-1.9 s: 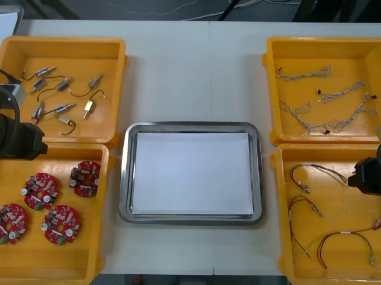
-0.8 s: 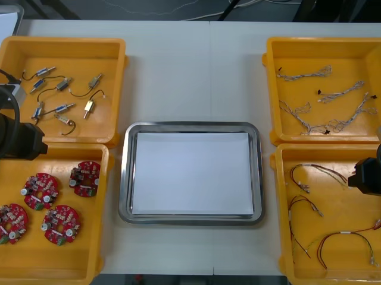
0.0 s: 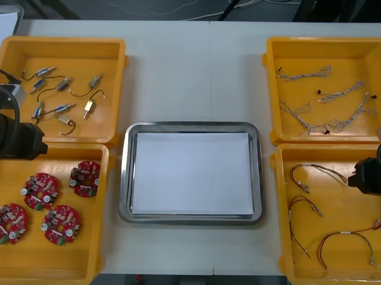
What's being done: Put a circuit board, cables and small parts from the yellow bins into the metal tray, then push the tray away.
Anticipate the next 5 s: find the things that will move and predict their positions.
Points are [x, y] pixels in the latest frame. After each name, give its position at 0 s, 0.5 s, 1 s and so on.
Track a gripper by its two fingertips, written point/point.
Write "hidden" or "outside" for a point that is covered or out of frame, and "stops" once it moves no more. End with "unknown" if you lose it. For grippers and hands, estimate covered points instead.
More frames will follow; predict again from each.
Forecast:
robot's left gripper: [45, 150]/[22, 150] [45, 150]/[22, 150] [45, 150]/[22, 150] [45, 150]/[22, 150] [44, 156]/[22, 156] [45, 154]/[23, 155] [33, 163]/[13, 158] [19, 167]/[1, 161] [17, 181]/[0, 170] [15, 196]/outside [6, 200]/outside
robot's right gripper: [350, 183]/[373, 187] [350, 183]/[373, 187] [350, 183]/[373, 187] [350, 183]/[373, 187] [350, 183]/[373, 187] [349, 184]/[372, 188] [350, 183]/[371, 196] [354, 199]/[373, 217] [354, 201]/[369, 222] [354, 199]/[366, 220] [349, 206]/[360, 226]

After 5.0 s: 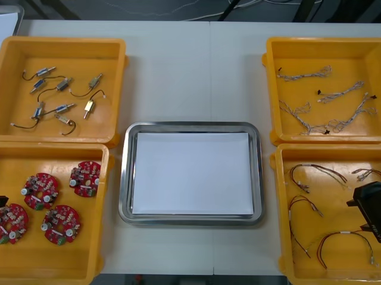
red, black and yellow cable: [346, 241] [346, 241] [346, 241] [346, 241] [346, 241] [346, 239] [348, 228] [365, 214] [370, 202] [370, 190] [358, 182]
robot's left gripper: [6, 200]/outside [22, 203]/[5, 191] [27, 208]/[10, 197] [38, 205]/[21, 194] [38, 205]/[21, 194] [40, 207]/[23, 196] [41, 207]/[25, 196] [41, 210]/[25, 199] [45, 210]/[28, 200] [43, 208]/[36, 204] [43, 206]/[40, 204]
robot's right gripper: [349, 206]/[360, 226] [344, 212]/[354, 233] [344, 219]/[353, 240] [341, 219]/[349, 240] [338, 220]/[347, 240] [342, 229]/[342, 229] [343, 221]/[344, 221] [373, 202]/[374, 203] [374, 190]/[374, 191] [368, 185]/[368, 185] [354, 184]/[355, 184]

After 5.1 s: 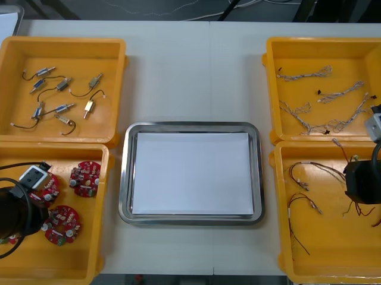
round red circuit board: [41, 190] [32, 177] [36, 168] [61, 154] [84, 154] [116, 160] [133, 163] [145, 175] [152, 181] [152, 186] [151, 188]
red, black and yellow cable: [355, 180] [335, 170] [330, 169] stops
robot's left gripper: [42, 206]/[39, 204] [34, 196]/[31, 194] [42, 186]/[38, 186] [66, 175]/[63, 174] [92, 173]/[88, 173] [121, 180]/[118, 179] [140, 179]/[137, 178] [150, 194]/[146, 193] [158, 198]/[155, 197] [159, 206]/[156, 205] [157, 204]/[154, 203]
robot's right gripper: [348, 181]/[349, 181] [331, 171]/[332, 171] [326, 170]/[326, 170] stops

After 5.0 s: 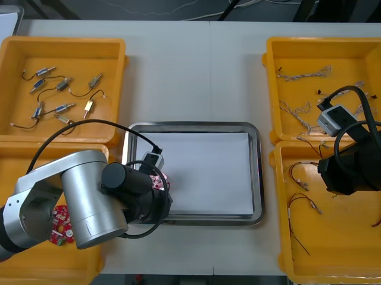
red, black and yellow cable: [327, 168] [327, 168] [327, 168] [327, 169] [316, 173] [282, 177] [248, 185] hidden hidden hidden hidden
robot's left gripper: [157, 204]/[154, 203] [163, 204]/[150, 201] [158, 202]/[138, 198] [145, 177]/[123, 176] [118, 157]/[97, 158] [79, 158]/[58, 157] [57, 147]/[38, 144] [53, 124]/[35, 124] [54, 113]/[36, 114] [59, 102]/[41, 102] [53, 101]/[34, 100]
robot's right gripper: [325, 170]/[326, 170] [325, 170]/[326, 170] [325, 170]/[326, 170] [325, 170]/[326, 170] [318, 177]/[318, 176] [284, 174]/[284, 174] [249, 185]/[249, 184] [222, 195]/[222, 194] [222, 202]/[222, 201] [214, 202]/[214, 202] [214, 200]/[214, 199]

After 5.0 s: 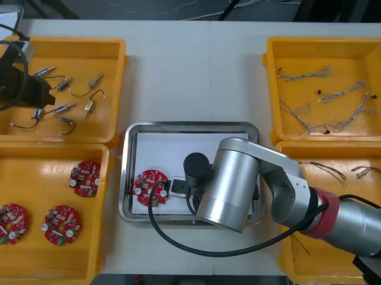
small solenoid with black lead: [34, 116] [34, 116] [34, 116] [34, 116] [34, 116] [35, 116] [37, 117] [39, 117] [38, 111] [34, 107] [36, 105]
robot's left gripper: [53, 101]/[34, 100] [47, 100]/[29, 98] [44, 99]/[26, 98] [51, 108]/[34, 106] [52, 109]/[35, 107] [51, 113]/[34, 111] [48, 114]/[37, 113] [47, 114]/[42, 113] [49, 110]/[43, 109] [46, 105]/[40, 104] [46, 106]/[40, 104]
robot's right gripper: [214, 200]/[214, 199] [212, 208]/[215, 189] [213, 212]/[216, 191] [217, 195]/[225, 175] [253, 159]/[268, 144] [302, 130]/[324, 127] [335, 121]/[358, 125] [354, 117]/[378, 122] [358, 114]/outside [341, 105]/[363, 107] [322, 109]/[342, 106]

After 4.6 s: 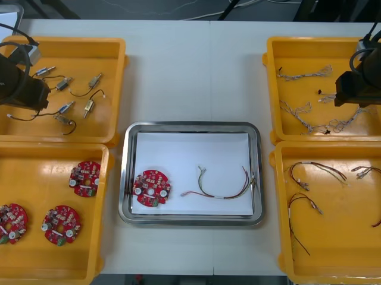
small solenoid with black lead: [33, 106] [36, 104] [37, 100] [25, 87] [12, 82] [27, 95] [39, 109] [41, 113] [40, 112] [37, 108] [65, 115]
small solenoid with black lead: [62, 109] [61, 112] [60, 113] [51, 112] [37, 104] [47, 108] [52, 114] stops
twisted white cable: [304, 119] [304, 119] [304, 119] [304, 119] [304, 119] [304, 119] [306, 119] [310, 111] [315, 105] [318, 107] [322, 105]
robot's left gripper: [45, 105]/[39, 104] [47, 105]/[41, 103] [53, 99]/[47, 98] [35, 83]/[28, 81] [24, 77]/[17, 75] [40, 91]/[33, 89] [50, 108]/[44, 107] [52, 109]/[46, 107] [49, 108]/[43, 107] [48, 105]/[42, 103] [79, 107]/[72, 108]
robot's right gripper: [336, 104]/[358, 106] [318, 113]/[337, 109] [299, 121]/[316, 117] [296, 120]/[313, 117] [296, 122]/[312, 119] [295, 125]/[311, 122] [302, 123]/[303, 123] [307, 107]/[308, 107] [316, 102]/[317, 102] stops

